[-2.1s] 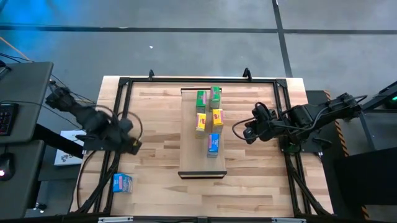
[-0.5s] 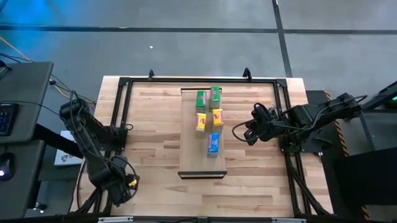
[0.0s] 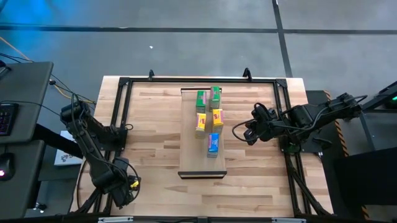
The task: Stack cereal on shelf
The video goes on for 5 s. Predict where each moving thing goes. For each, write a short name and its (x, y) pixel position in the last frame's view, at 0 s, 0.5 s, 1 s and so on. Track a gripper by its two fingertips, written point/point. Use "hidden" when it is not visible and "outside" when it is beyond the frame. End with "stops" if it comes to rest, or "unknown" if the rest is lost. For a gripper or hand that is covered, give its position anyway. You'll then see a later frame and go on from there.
blue cereal box: hidden hidden (141, 142) (168, 141) (186, 150) (188, 151) (186, 149) stops
robot's left gripper: (114, 180)/(126, 183) (117, 179)/(123, 181) (129, 149)/(133, 151) (158, 136)/(160, 139) (181, 144)/(180, 149) (186, 148)/(184, 153) (186, 144)/(182, 152) (190, 143)/(185, 154) (178, 136)/(177, 145) (170, 158)/(170, 158) (178, 157)/(178, 157)

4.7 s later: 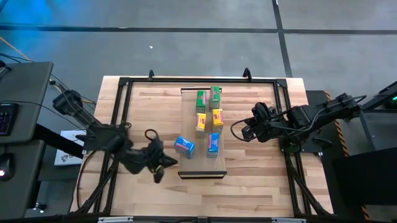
blue cereal box: (184, 147) (185, 146) (186, 145) (187, 144) (188, 144) (189, 144) (194, 144) stops
robot's left gripper: (177, 162)/(177, 162) (179, 152)/(179, 152) (178, 144)/(178, 144) (183, 138)/(183, 138) (173, 140)/(173, 140) (181, 143)/(181, 143) (188, 142)/(188, 142) (187, 149)/(187, 149) (186, 148)/(186, 148) (168, 122)/(168, 122) (164, 117)/(164, 117)

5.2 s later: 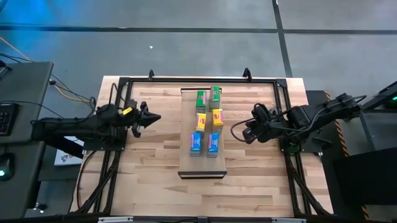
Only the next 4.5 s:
robot's left gripper: (161, 117)/(161, 117) (158, 122)/(158, 122) (158, 124)/(158, 124) (158, 124)/(158, 124) (157, 124)/(157, 124) (157, 124)/(157, 124) (156, 130)/(156, 130) stops
robot's right gripper: (246, 124)/(246, 124) (250, 129)/(250, 129) (252, 132)/(252, 132) (257, 122)/(257, 122) (251, 131)/(251, 131) stops

